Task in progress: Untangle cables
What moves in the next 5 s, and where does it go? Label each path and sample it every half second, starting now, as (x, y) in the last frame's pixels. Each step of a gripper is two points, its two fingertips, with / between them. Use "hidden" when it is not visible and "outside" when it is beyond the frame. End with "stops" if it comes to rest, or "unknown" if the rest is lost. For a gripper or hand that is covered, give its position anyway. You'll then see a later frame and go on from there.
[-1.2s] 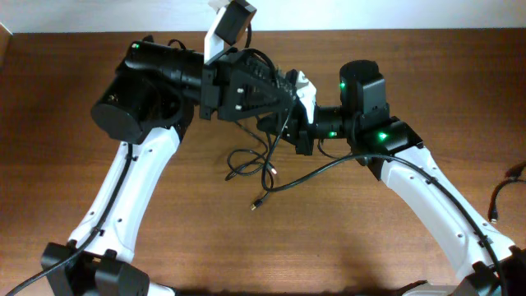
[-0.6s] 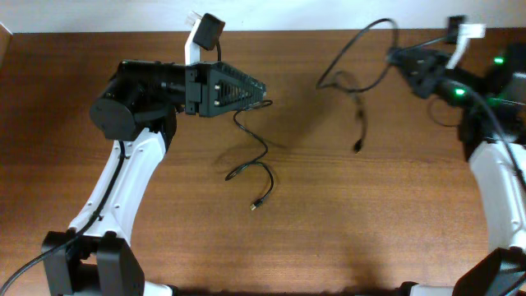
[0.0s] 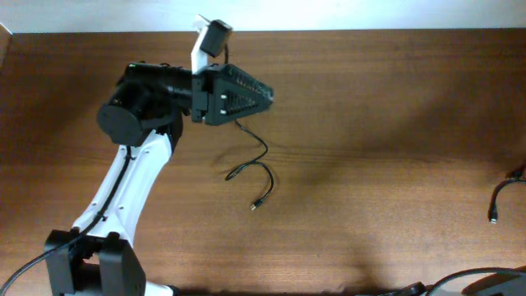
thin black USB cable: (252, 151) (252, 151) (252, 151) (252, 151) (252, 151) (247, 143) (238, 130) (405, 113) hidden (520, 208) (519, 210)
robot's left gripper: (273, 94)/(270, 105) (262, 107)/(260, 115) (189, 95)/(189, 97) (188, 127)/(193, 121) (161, 147)/(182, 139) (165, 150)/(187, 141) (167, 154)/(190, 145) (182, 158)/(202, 150) (190, 159)/(209, 152) (193, 146)/(210, 140) (170, 126)/(196, 128)
robot's right gripper: outside (469, 96)/(492, 120) (288, 141)/(320, 143) (256, 146)/(291, 152) (240, 155)/(245, 159) (247, 148)/(254, 154) (243, 133)/(243, 133) (398, 77)/(398, 77) outside outside (457, 155)/(516, 165)

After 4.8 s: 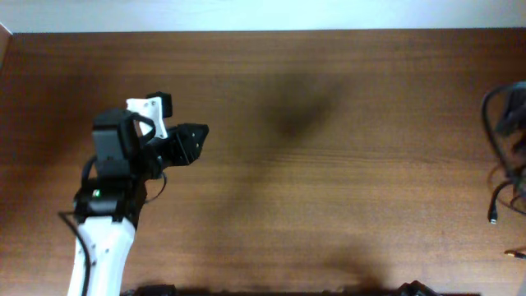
robot's left gripper: (192, 129)/(207, 127) (169, 132)/(207, 135) (143, 163)/(187, 161) (125, 165)/(177, 166) (141, 177)/(187, 181) (137, 178)/(183, 180) stops
robot's right gripper: (508, 94)/outside (440, 171)/(498, 175) (440, 171)/(497, 175) (440, 170)/(497, 175) (440, 171)/(497, 175) (440, 171)/(497, 175) (444, 171)/(503, 177) (379, 180)/(430, 165) (388, 171)/(434, 170) (386, 177)/(428, 180) (386, 177)/(428, 180)

